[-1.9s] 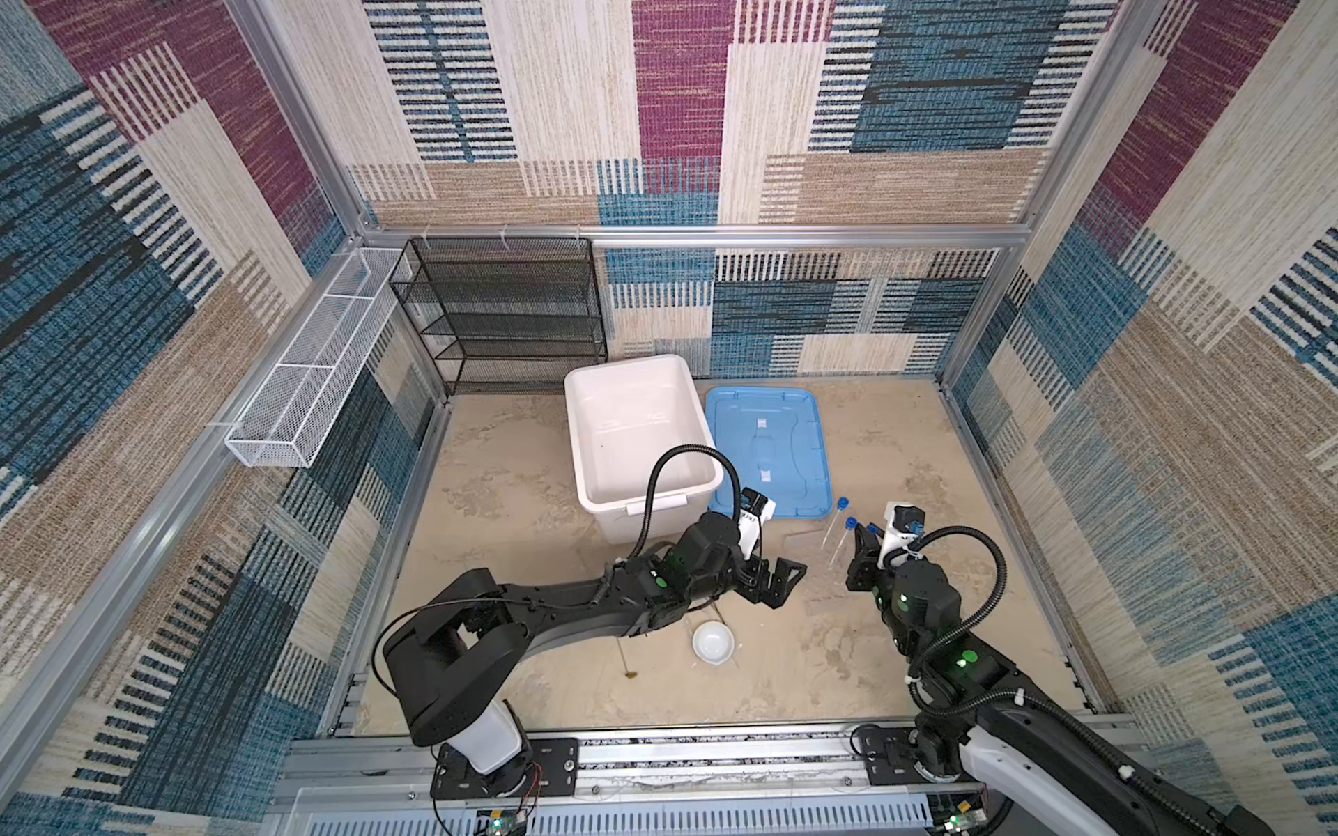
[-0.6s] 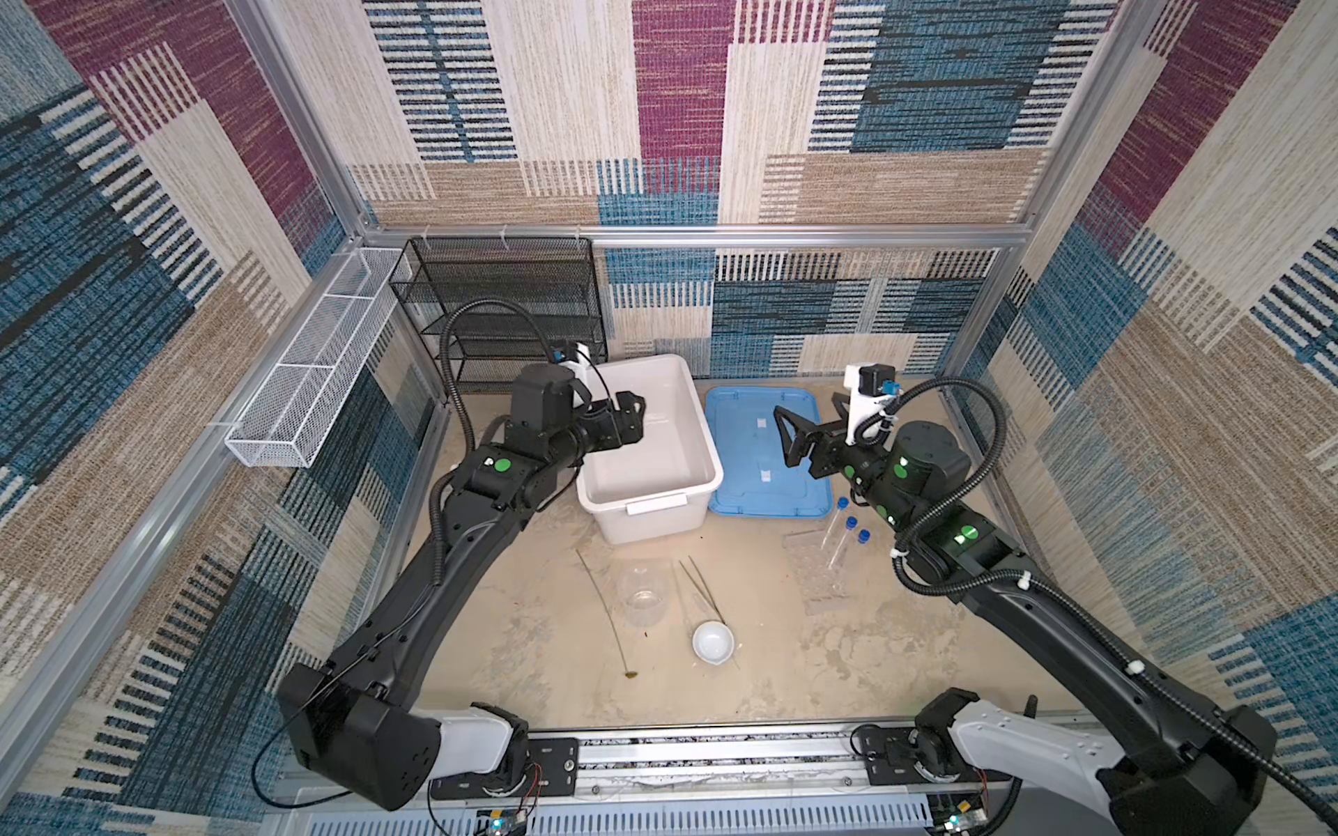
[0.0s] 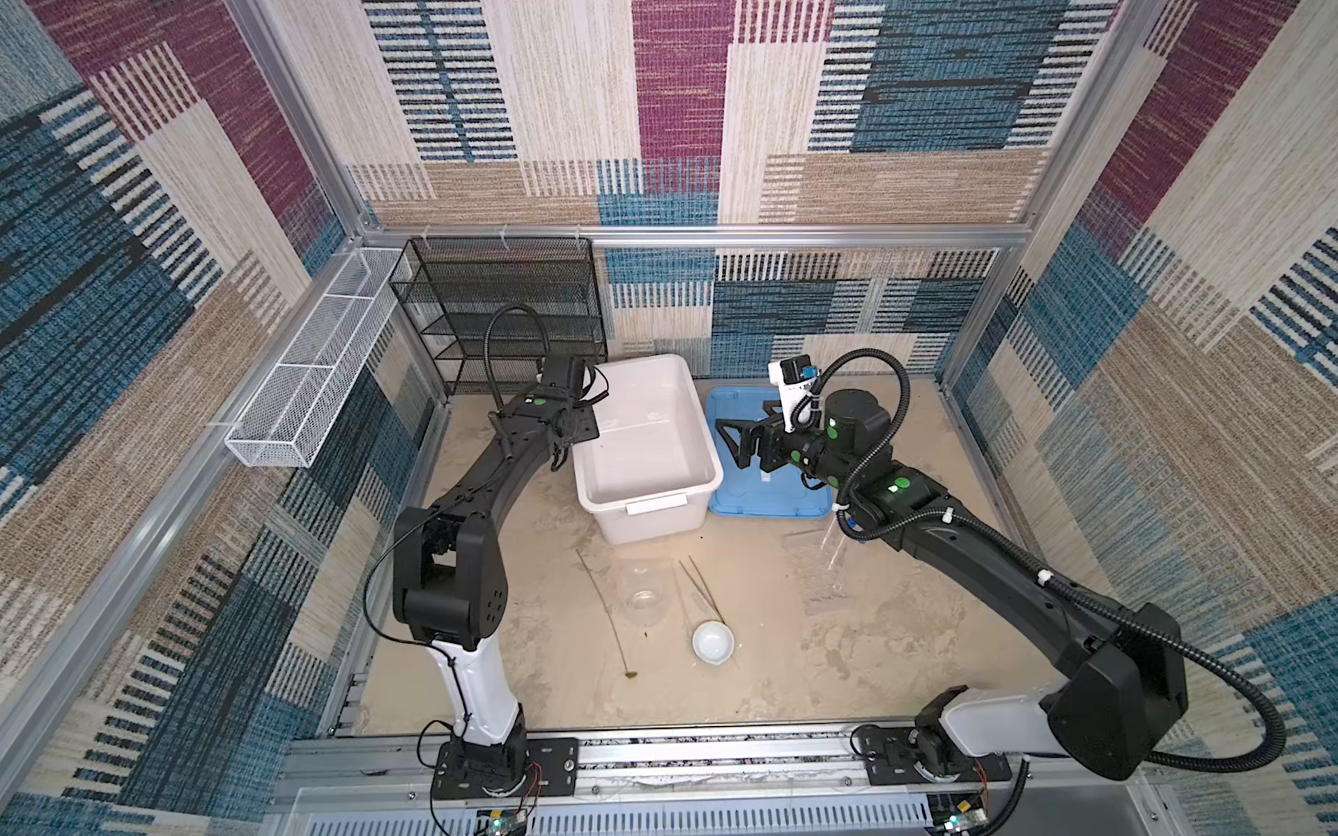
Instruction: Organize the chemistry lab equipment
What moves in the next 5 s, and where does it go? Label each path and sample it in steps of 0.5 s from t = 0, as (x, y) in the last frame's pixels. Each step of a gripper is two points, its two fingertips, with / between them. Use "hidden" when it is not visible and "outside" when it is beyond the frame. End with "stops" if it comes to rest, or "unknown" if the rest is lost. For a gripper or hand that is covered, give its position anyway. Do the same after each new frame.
white plastic bin: (646, 447) (633, 458) (623, 458) (604, 458) (598, 458) (608, 454) (623, 443) (631, 435) stops
robot's left gripper: (551, 432)/(585, 423) (557, 442)/(572, 438) (545, 452)/(551, 449) (528, 468)/(534, 462) (526, 487)/(555, 455) (585, 500)/(620, 470) (640, 500)/(676, 474) (679, 485)/(715, 461) (685, 477)/(725, 453) (660, 466)/(711, 459) (614, 556)/(670, 557)
robot's right gripper: (717, 423)/(762, 405) (713, 438)/(757, 422) (708, 444)/(751, 428) (697, 448)/(738, 432) (693, 448)/(734, 431) (698, 448)/(740, 430) (712, 445)/(757, 428) (727, 435)/(776, 424) (737, 432)/(789, 422) (735, 440)/(785, 419) (731, 469)/(776, 438)

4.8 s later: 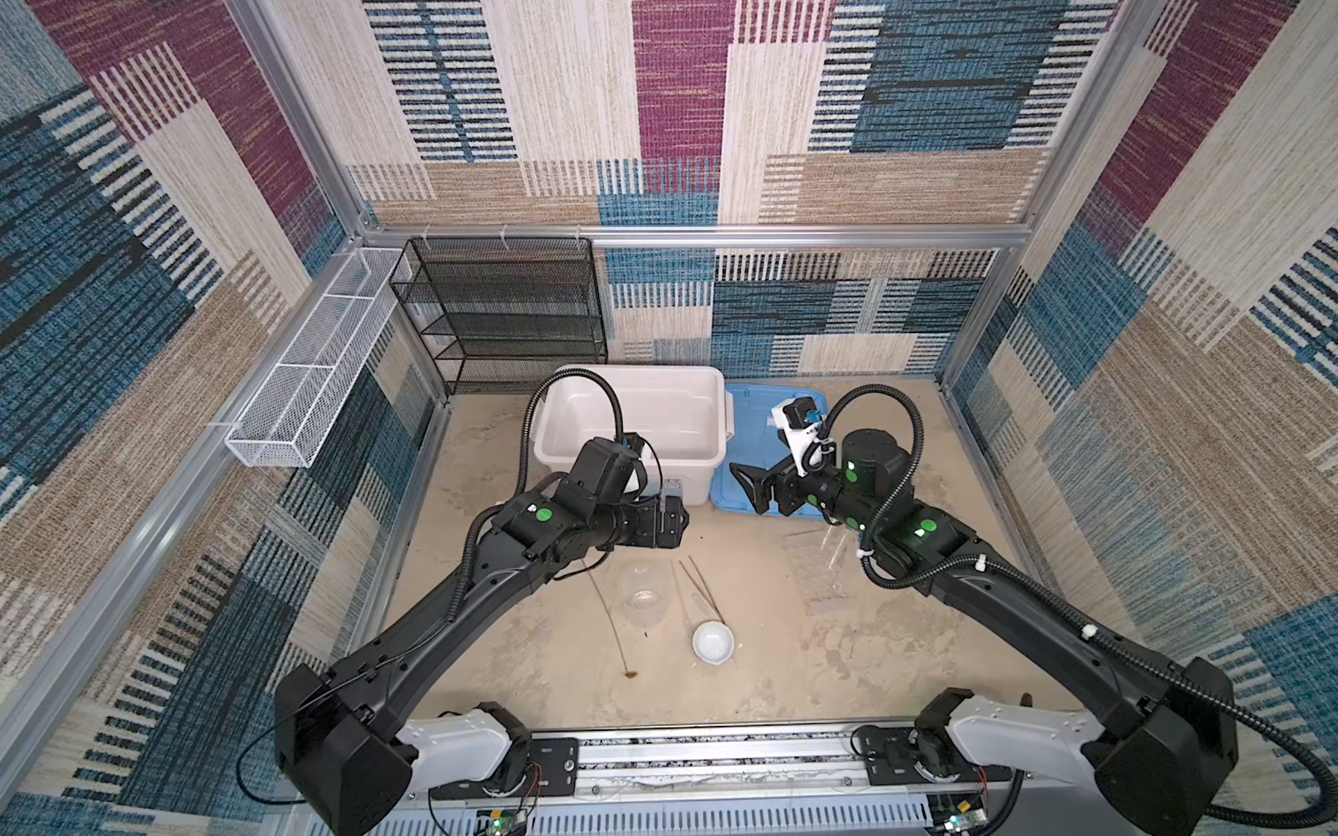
robot's left gripper: (632, 515)/(686, 518) (616, 577)/(673, 579) (612, 589)/(669, 593) (617, 595)/(674, 598) (623, 585)/(673, 587) (626, 577)/(667, 579) (602, 487)/(643, 484) (583, 398)/(620, 391) (567, 433)/(601, 428) (568, 448)/(600, 441) (573, 427)/(606, 422)
robot's right gripper: (732, 466)/(777, 435) (730, 477)/(774, 446) (733, 478)/(777, 447) (732, 479)/(776, 450) (733, 482)/(776, 453) (728, 486)/(771, 456) (722, 458)/(762, 428) (698, 436)/(737, 412) (686, 442)/(722, 417) (685, 447)/(721, 421) (674, 438)/(709, 412)

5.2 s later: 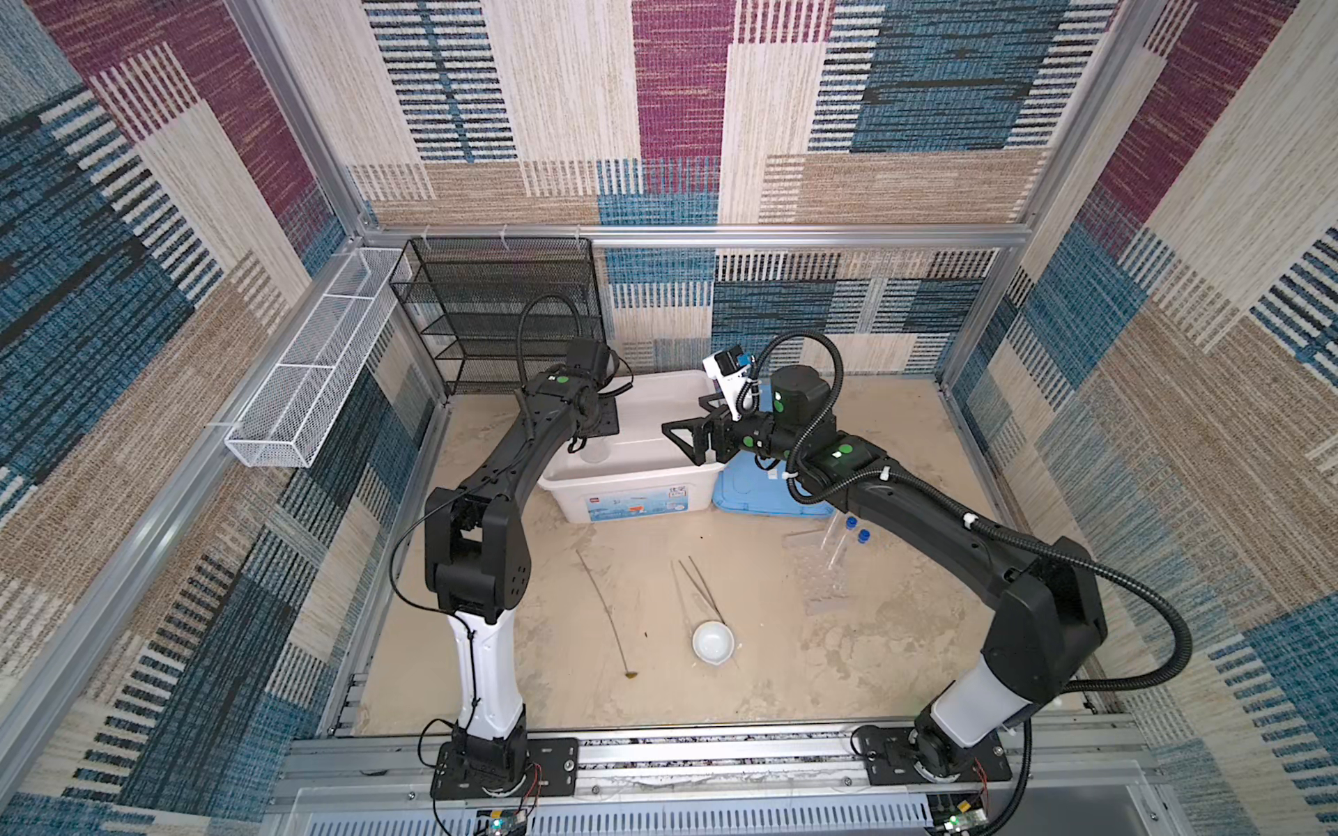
robot's left gripper: (574, 426)/(606, 422) (577, 441)/(609, 435) (577, 443)/(611, 436) (572, 444)/(616, 434) (566, 415)/(614, 403) (565, 391)/(617, 376) (585, 445)/(633, 434) (648, 533)/(696, 536) (671, 601)/(720, 606) (689, 613)/(739, 629) (676, 623)/(724, 642)
robot's right gripper: (664, 428)/(699, 402) (645, 427)/(678, 403) (645, 438)/(678, 414) (645, 439)/(679, 415) (647, 440)/(682, 416) (665, 433)/(702, 404) (689, 460)/(728, 428) (716, 503)/(757, 475) (750, 509)/(799, 494) (774, 505)/(827, 497) (770, 503)/(823, 496)

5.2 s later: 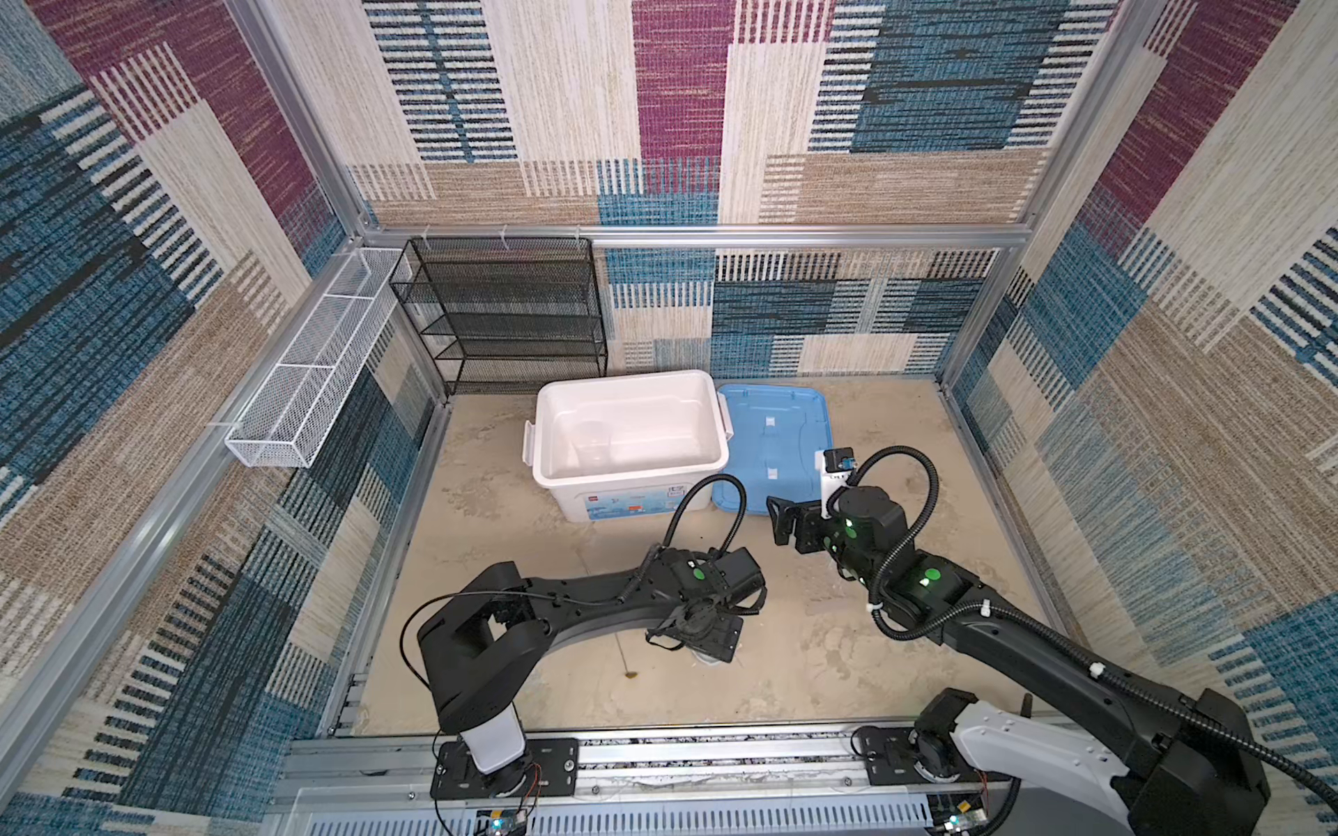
robot's left gripper: (674, 626)/(723, 645) (689, 622)/(743, 642) (673, 634)/(726, 656) (681, 633)/(730, 653) (684, 634)/(728, 653) (685, 634)/(722, 650) (684, 630)/(720, 645) (664, 562)/(703, 568) (613, 455)/(651, 452) (575, 437)/(610, 431) (568, 460)/(602, 457)
robot's right gripper: (769, 500)/(822, 493) (786, 493)/(839, 489) (787, 493)/(839, 492) (780, 498)/(831, 495) (772, 503)/(821, 496) (769, 504)/(818, 496) (764, 505)/(812, 495) (752, 489)/(796, 473) (694, 446)/(733, 418) (647, 415)/(684, 389) (636, 415)/(670, 388)

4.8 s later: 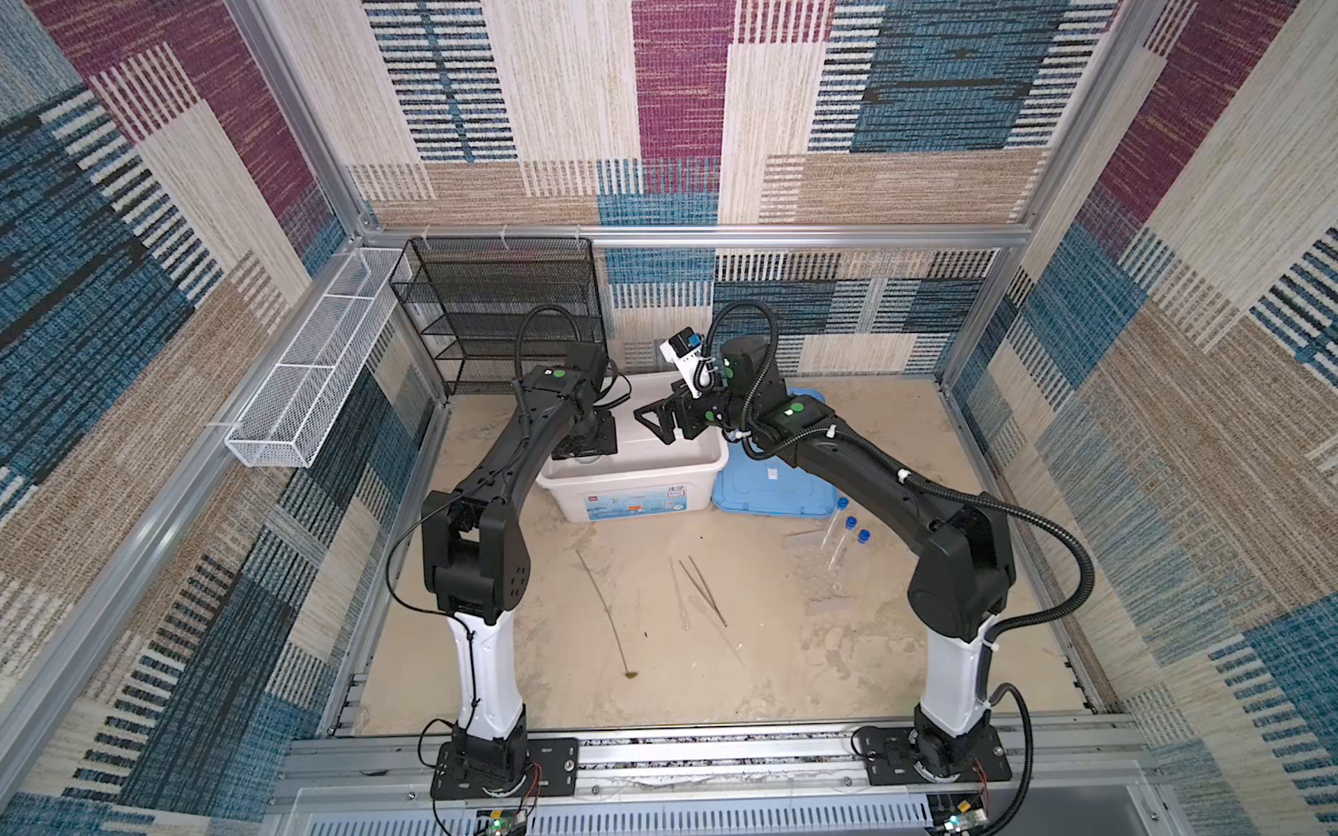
robot's left gripper: (572, 453)/(606, 449) (568, 468)/(602, 465) (578, 464)/(611, 466) (589, 456)/(619, 466) (587, 461)/(616, 472) (584, 468)/(612, 479) (582, 474)/(612, 486) (578, 465)/(614, 478) (577, 434)/(621, 445) (571, 417)/(625, 418) (572, 481)/(617, 474)
robot's right gripper: (637, 413)/(673, 386) (636, 422)/(670, 395) (643, 422)/(676, 396) (647, 423)/(680, 397) (649, 425)/(682, 400) (647, 423)/(680, 397) (647, 424)/(680, 398) (647, 425)/(679, 399) (648, 406)/(682, 379) (664, 390)/(701, 360) (693, 447)/(727, 413)

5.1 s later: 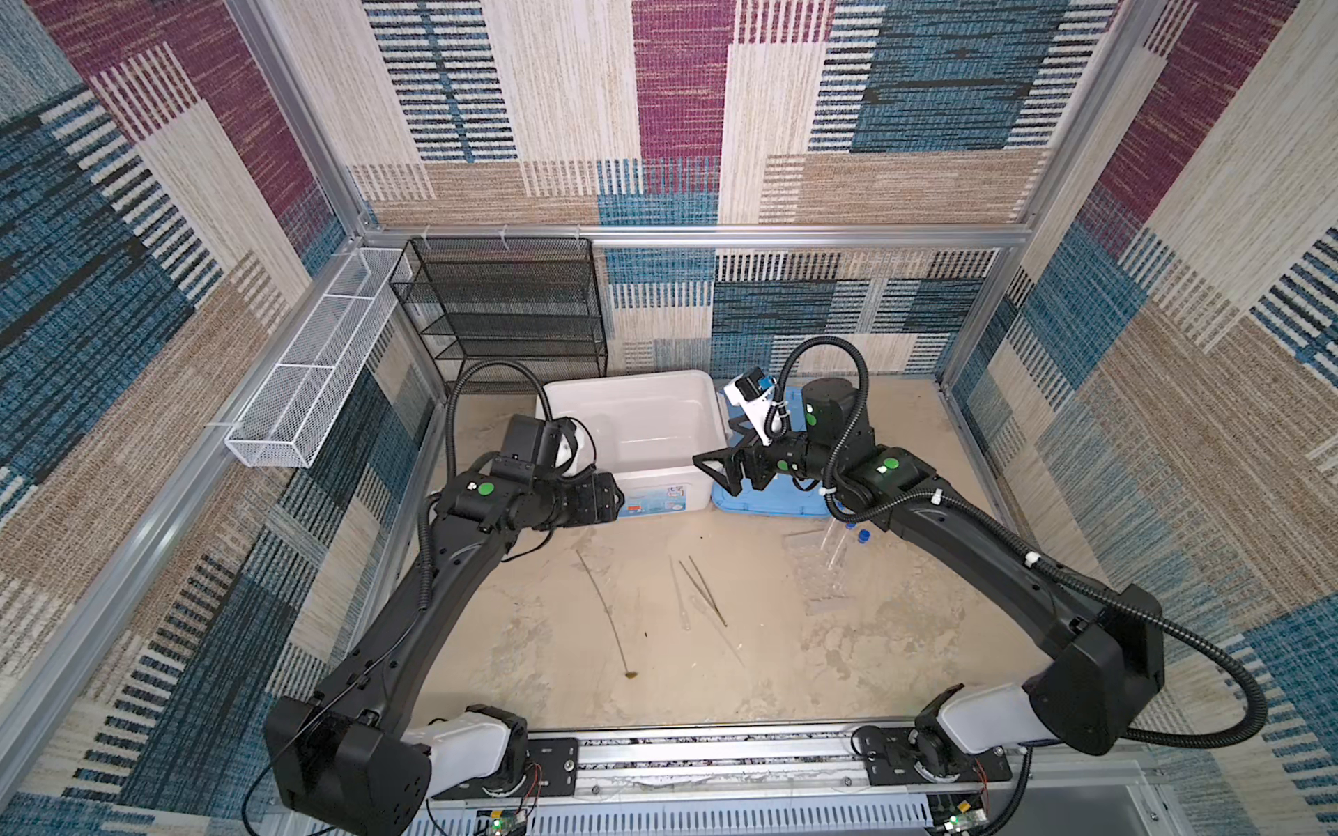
long thin metal spoon: (606, 612) (606, 612) (606, 612) (607, 610) (610, 604) (600, 611) (579, 604) (548, 511) (571, 435) (621, 401) (623, 416)
robot's left gripper: (579, 505)/(623, 498) (597, 602)/(627, 595) (594, 617)/(615, 610) (596, 610)/(607, 606) (606, 590)/(608, 589) (600, 602)/(601, 601) (572, 584)/(573, 584) (522, 482)/(523, 482) (582, 393)/(583, 393) (640, 393)/(641, 394) (651, 427)/(652, 428)
robot's right gripper: (695, 460)/(728, 425) (699, 509)/(732, 474) (696, 517)/(729, 482) (695, 517)/(729, 483) (692, 515)/(726, 482) (689, 512)/(724, 479) (689, 512)/(724, 478) (691, 501)/(724, 463) (705, 443)/(738, 406) (719, 420)/(749, 389) (710, 411)/(739, 380)

